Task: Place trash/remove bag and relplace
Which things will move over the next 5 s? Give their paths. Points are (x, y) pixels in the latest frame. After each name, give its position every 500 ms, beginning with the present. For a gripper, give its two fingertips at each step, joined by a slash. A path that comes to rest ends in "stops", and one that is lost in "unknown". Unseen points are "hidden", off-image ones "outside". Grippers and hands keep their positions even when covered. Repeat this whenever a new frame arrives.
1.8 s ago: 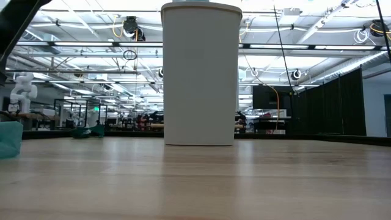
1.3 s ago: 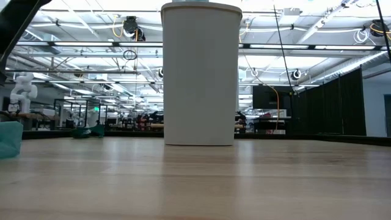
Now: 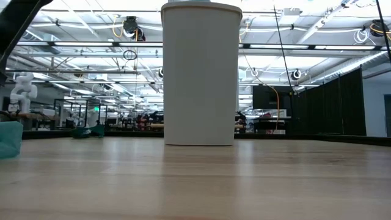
filled translucent teal trash bag: (198, 67) (198, 67) (198, 67) (198, 67) (198, 67) (198, 67) (198, 67) (198, 67) (198, 64) (197, 59) (197, 54)

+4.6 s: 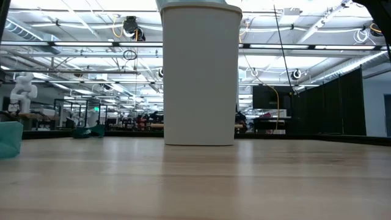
filled translucent teal trash bag: (197, 57) (197, 53) (197, 51) (198, 45) (200, 34) (196, 21) (195, 16) (194, 12) (193, 8) (192, 6) (191, 4)

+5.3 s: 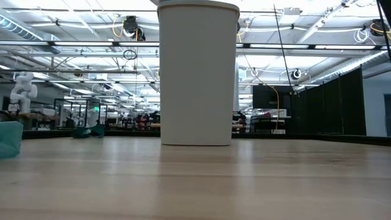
white trash bin: (197, 71) (197, 71) (197, 71) (197, 71) (197, 71) (197, 71) (197, 71) (209, 68) (230, 64) (286, 67) (280, 67)
filled translucent teal trash bag: (191, 2) hidden hidden (195, 1) (152, 6) (79, 9) (99, 35) (129, 53) (116, 55) (162, 52) (152, 67)
robot's right gripper: outside outside outside outside outside outside outside/(238, 13) (225, 39)/(238, 54) (240, 54)/(240, 55) (280, 42)/(280, 42) (280, 40)/(280, 40)

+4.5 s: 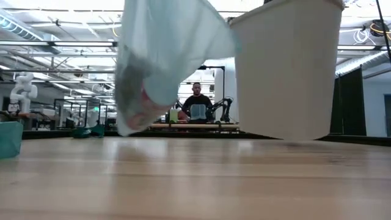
white trash bin: (286, 67) (280, 67) (276, 67) (273, 66) (272, 66) (271, 66) (271, 65) (271, 63) (268, 67) (265, 72) (263, 76)
filled translucent teal trash bag: (162, 52) (152, 67) (137, 80) (99, 81) (68, 85) (61, 88) stops
robot's right gripper: (280, 42)/(280, 42) (280, 40)/(280, 40) (275, 39)/(275, 39) (274, 39)/(274, 39) (272, 38)/(272, 38) (272, 38)/(272, 38) (272, 38)/(272, 38) (270, 33)/(270, 33) (263, 30)/(267, 34) (245, 18)/(248, 24) outside

